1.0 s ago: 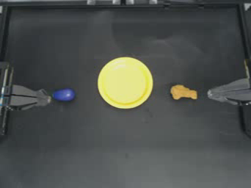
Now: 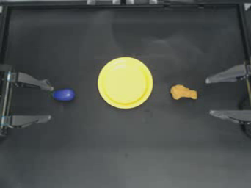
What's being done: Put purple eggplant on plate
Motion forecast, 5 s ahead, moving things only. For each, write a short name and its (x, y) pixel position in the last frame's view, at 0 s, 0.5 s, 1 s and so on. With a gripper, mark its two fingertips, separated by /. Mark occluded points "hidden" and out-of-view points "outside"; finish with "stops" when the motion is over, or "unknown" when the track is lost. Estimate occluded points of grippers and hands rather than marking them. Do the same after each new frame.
purple eggplant: (64, 95) (64, 95) (64, 95) (64, 95) (64, 95) (64, 95) (73, 87) (97, 76) (118, 77) (126, 81) (127, 81)
robot's left gripper: (50, 84)/(46, 118) (52, 69)/(55, 97) (55, 77)/(59, 103) (63, 80)/(65, 104) (67, 84)/(69, 107) (69, 88)/(70, 107) (74, 83)/(75, 102) (101, 67)/(100, 87) (129, 69)/(125, 88) (131, 75)/(127, 93) (132, 72)/(128, 95)
robot's right gripper: (206, 115)/(202, 82) (204, 115)/(200, 83) (200, 113)/(197, 81) (197, 113)/(194, 82) (194, 113)/(192, 81) (194, 112)/(192, 80) stops

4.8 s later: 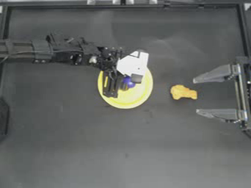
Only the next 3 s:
purple eggplant: (127, 81) (127, 81) (127, 80) (127, 80) (131, 78) (132, 79) (129, 79)
robot's left gripper: (133, 73)/(129, 93) (132, 73)/(127, 95) (131, 56)/(128, 81) (113, 47)/(111, 76) (93, 56)/(93, 86) (75, 64)/(76, 94) (63, 67)/(64, 98)

